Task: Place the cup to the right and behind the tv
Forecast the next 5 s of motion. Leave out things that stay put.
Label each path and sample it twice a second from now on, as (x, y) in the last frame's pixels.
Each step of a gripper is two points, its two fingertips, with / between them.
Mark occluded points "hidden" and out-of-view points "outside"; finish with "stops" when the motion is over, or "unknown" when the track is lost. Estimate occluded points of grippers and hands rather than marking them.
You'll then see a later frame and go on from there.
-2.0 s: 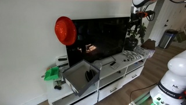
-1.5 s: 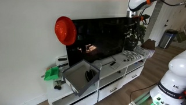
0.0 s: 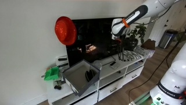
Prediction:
clear plastic cup: (98, 66) (98, 66) (98, 66) (97, 66) (97, 65) (97, 64) (105, 59) (114, 59) (121, 54) (126, 53) (127, 53)
gripper: (115, 53)/(109, 54) (111, 55)/(105, 56) (105, 59)/(99, 60) (102, 62)/(97, 63) (101, 63)/(98, 64) (101, 62)/(100, 62) (109, 56)/(109, 56) (118, 55)/(117, 55) (126, 51)/(126, 51) (133, 51)/(133, 51) (132, 51)/(132, 51)

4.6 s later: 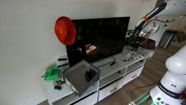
clear plastic cup: (127, 53) (127, 53) (128, 51) (129, 49) (130, 47) (130, 45) (130, 44) (130, 43) (128, 44) (127, 45) (126, 45)
gripper: (133, 51)/(132, 51) (132, 51)/(132, 51) (132, 50)/(132, 50) (132, 47)/(132, 47) (136, 46)/(135, 46) (135, 45)/(135, 44) (133, 44)/(133, 43) (133, 43)/(133, 43) (131, 45)/(131, 45) (131, 46)/(130, 45) (129, 46)/(128, 46)

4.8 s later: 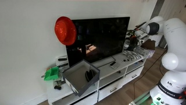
clear plastic cup: (126, 45) (125, 45) (124, 45) (124, 46) (123, 47) stops
gripper: (130, 46)/(129, 45) (128, 46)/(127, 46) (127, 47)/(127, 47) (126, 48)/(126, 48) (126, 49)/(126, 48) (127, 49)/(125, 46) (127, 47)/(125, 43) (126, 46)/(125, 42) (130, 48)/(127, 44) (134, 47)/(130, 44) (139, 45)/(134, 43)

